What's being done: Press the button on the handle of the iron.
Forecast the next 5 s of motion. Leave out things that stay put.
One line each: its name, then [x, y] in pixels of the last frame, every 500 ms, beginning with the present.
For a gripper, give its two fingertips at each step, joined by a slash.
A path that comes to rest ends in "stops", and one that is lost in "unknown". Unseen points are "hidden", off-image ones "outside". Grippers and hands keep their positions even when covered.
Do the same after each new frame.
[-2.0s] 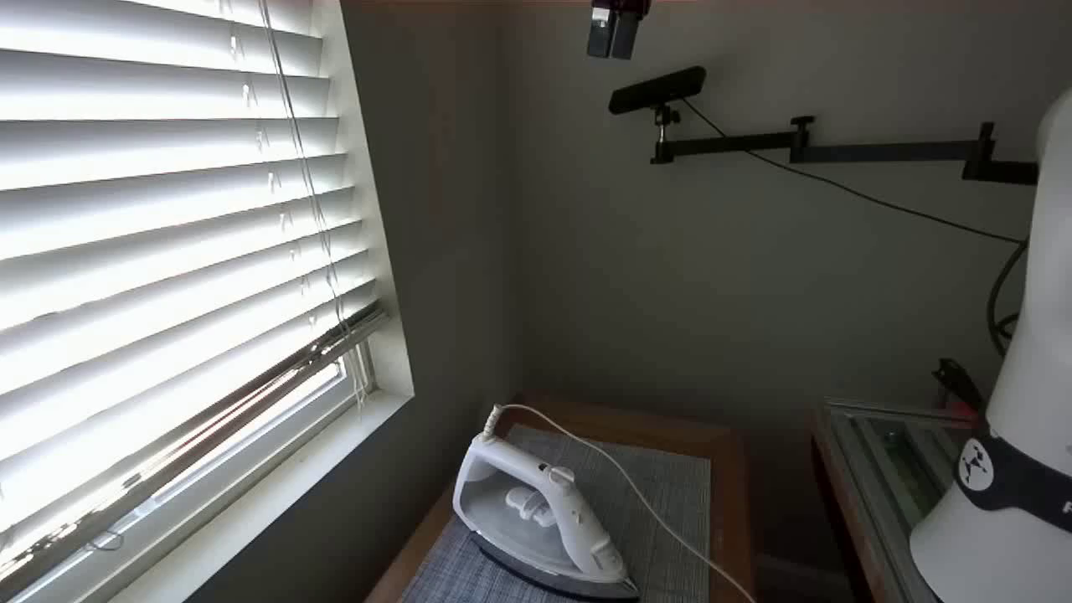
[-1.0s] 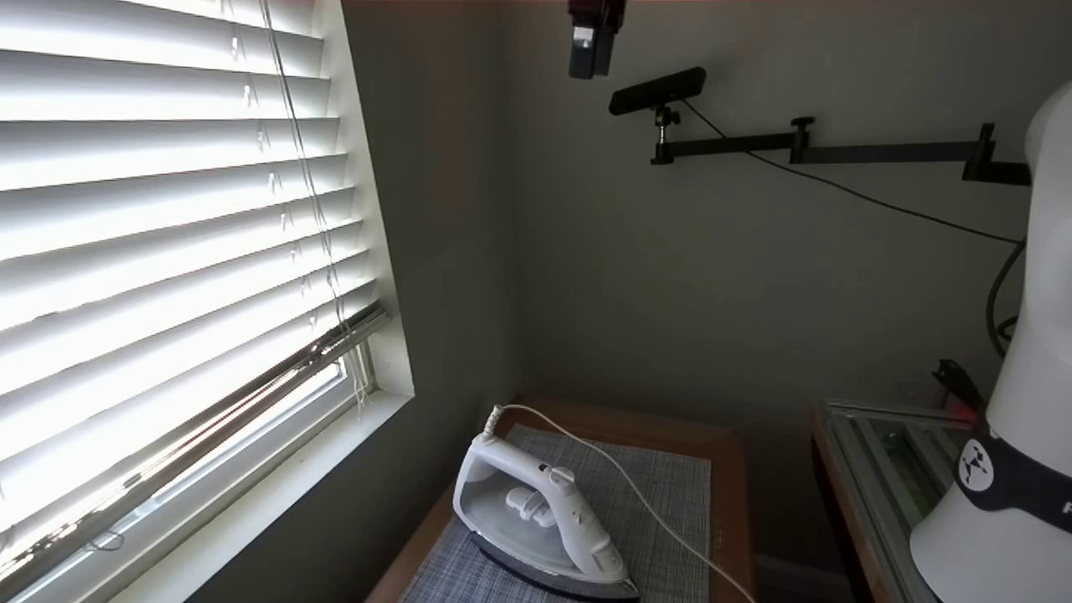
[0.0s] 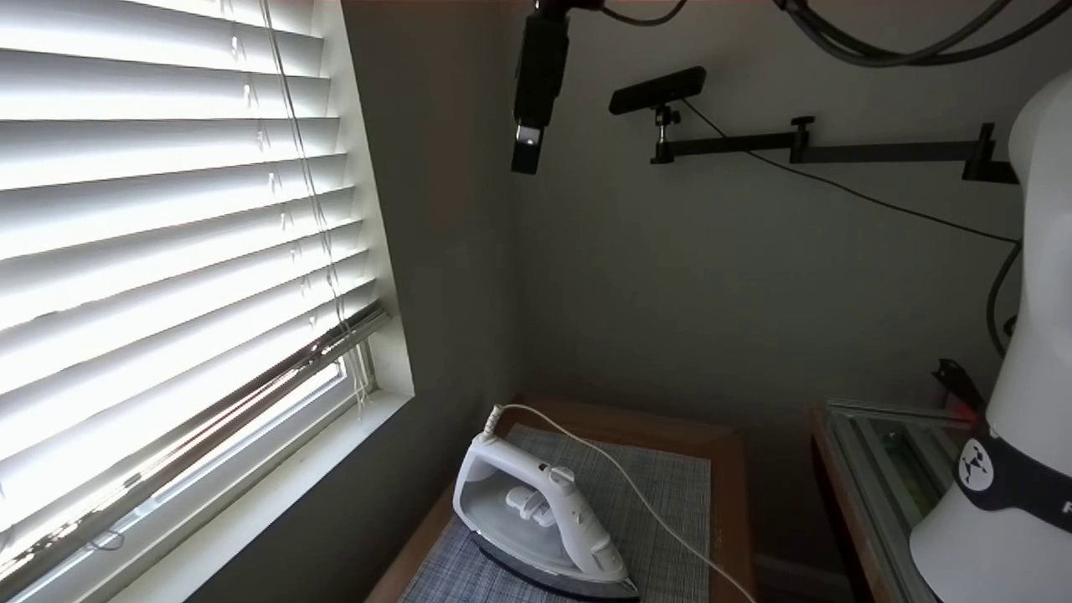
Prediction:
gripper: [531, 142]/[523, 170] [534, 190]/[496, 210] [534, 263]/[485, 286] [533, 323]/[516, 335] [544, 378]/[544, 379] [556, 411]/[556, 412] [565, 421]/[565, 421] [592, 448]/[592, 448] [587, 464]/[587, 464] [584, 475]/[583, 476] [582, 476]/[581, 476]

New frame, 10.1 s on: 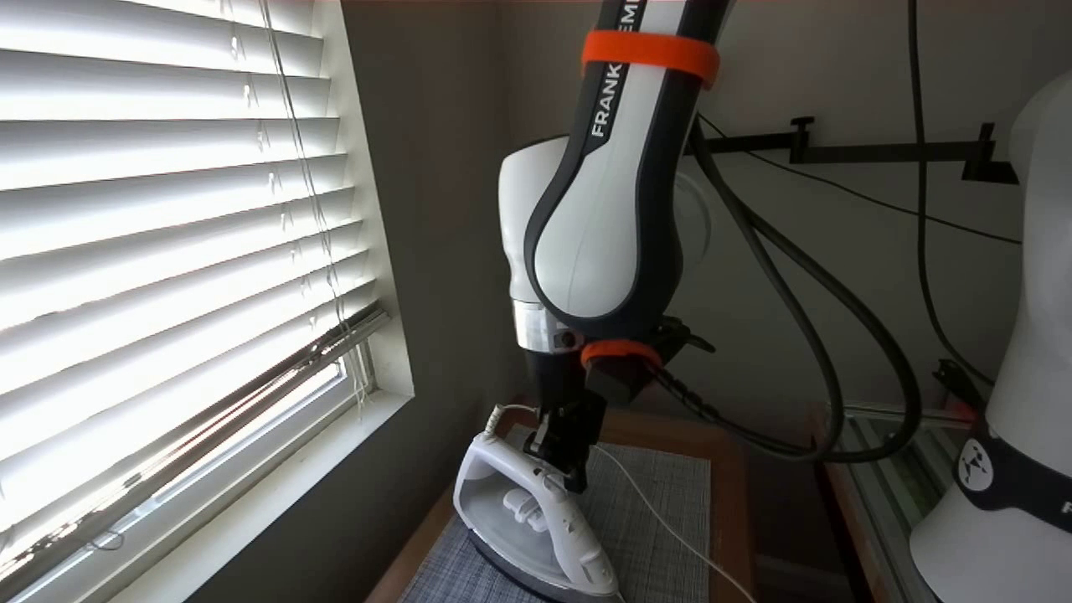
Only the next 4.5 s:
gripper: [576, 487]/[576, 487] [574, 490]/[574, 491] [573, 490]/[573, 491] [573, 490]/[572, 490] [573, 490]/[572, 490] [567, 475]/[566, 475] [556, 443]/[556, 443] [552, 426]/[545, 433] [550, 395]/[516, 427] [549, 352]/[497, 400]

